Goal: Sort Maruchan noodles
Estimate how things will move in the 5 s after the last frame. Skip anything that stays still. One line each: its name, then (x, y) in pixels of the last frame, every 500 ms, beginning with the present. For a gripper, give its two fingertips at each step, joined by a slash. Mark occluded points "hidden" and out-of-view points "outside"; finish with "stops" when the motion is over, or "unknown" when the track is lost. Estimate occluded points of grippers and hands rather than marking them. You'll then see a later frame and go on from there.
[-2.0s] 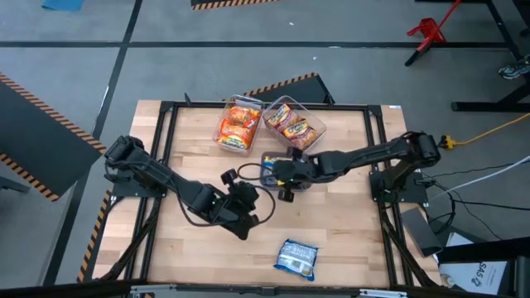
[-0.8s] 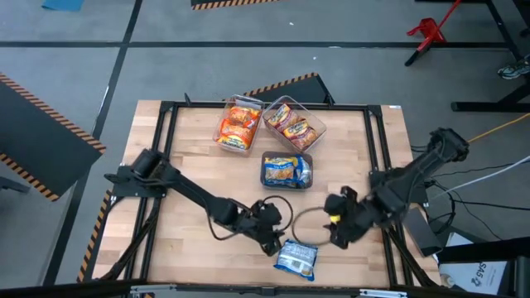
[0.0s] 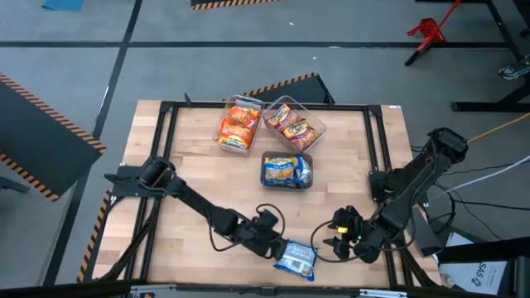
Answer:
blue ramen packet: (296, 259) (296, 259) (296, 259) (297, 259) (297, 260) (296, 261) (300, 261) (304, 261) (316, 254) (307, 211) (294, 170)
robot's left gripper: (282, 236)/(288, 242) (287, 232)/(293, 236) (287, 248)/(293, 255) (277, 246)/(285, 252) (280, 249)/(288, 255) (286, 250)/(294, 255) (290, 254)/(296, 257) (295, 258)/(298, 259) (316, 251)/(316, 251) (305, 228)/(305, 228) (281, 160)/(281, 160)
robot's right gripper: (323, 241)/(328, 228) (323, 240)/(327, 227) (322, 239)/(327, 226) (321, 248)/(325, 234) (319, 254)/(324, 241) (303, 258)/(308, 246) (303, 257)/(307, 245) (314, 258)/(318, 245) (337, 234)/(340, 222) (346, 238)/(347, 226) (341, 230)/(343, 217)

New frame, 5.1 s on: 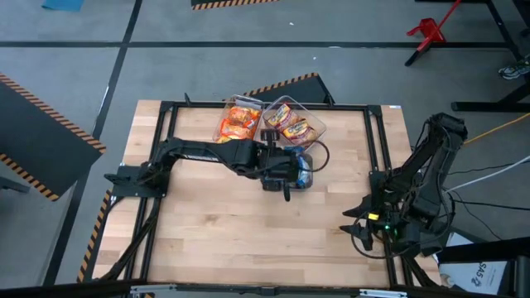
blue ramen packet: (293, 165) (289, 161) (289, 159) (278, 150) (272, 156) (279, 157) (283, 159) stops
robot's left gripper: (280, 157)/(280, 157) (290, 149)/(290, 149) (298, 154)/(298, 154) (286, 140)/(286, 140) (260, 142)/(260, 142) (284, 150)/(284, 150) (291, 152)/(290, 152) (277, 167)/(276, 168) (268, 174)/(267, 175) (268, 167)/(267, 168) (272, 162)/(268, 167)
robot's right gripper: (339, 227)/(343, 214) (330, 219)/(336, 207) (328, 217)/(334, 207) (327, 214)/(334, 206) (326, 212)/(334, 205) (327, 207)/(335, 200) (327, 205)/(336, 198) (327, 205)/(336, 197) (307, 193)/(315, 182) (287, 166)/(293, 153) (282, 168)/(287, 154)

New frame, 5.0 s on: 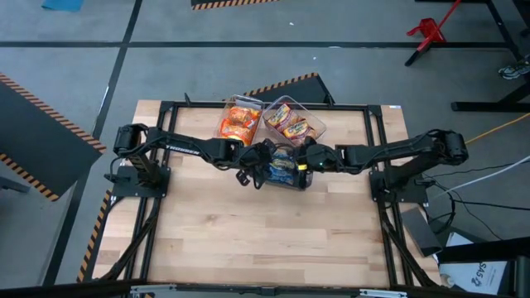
robot's left gripper: (272, 162)/(268, 167) (271, 157)/(267, 162) (269, 145)/(266, 150) (269, 141)/(265, 147) (268, 140)/(266, 147) (262, 137)/(263, 144) (280, 152)/(283, 159) (272, 155)/(275, 161) (268, 153)/(271, 158) (265, 139)/(268, 145) (228, 124)/(229, 132)
robot's right gripper: (282, 168)/(287, 154) (283, 168)/(286, 154) (284, 161)/(286, 156) (289, 153)/(289, 153) (295, 157)/(295, 157) (283, 163)/(286, 156) (288, 155)/(291, 148) (289, 161)/(292, 155) (289, 160)/(292, 155) (296, 145)/(298, 138) (350, 126)/(351, 119)

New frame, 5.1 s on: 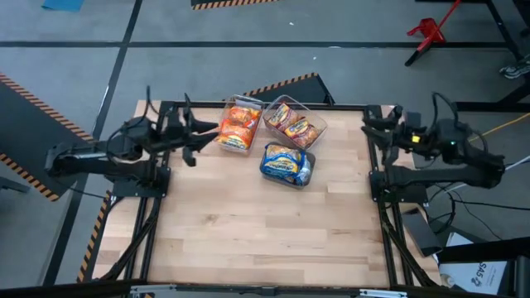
robot's left gripper: (221, 125)/(221, 132) (211, 145)/(211, 151) (213, 154)/(214, 160) stops
robot's right gripper: (359, 128)/(360, 121) (343, 153)/(343, 148) (332, 158)/(333, 153) stops

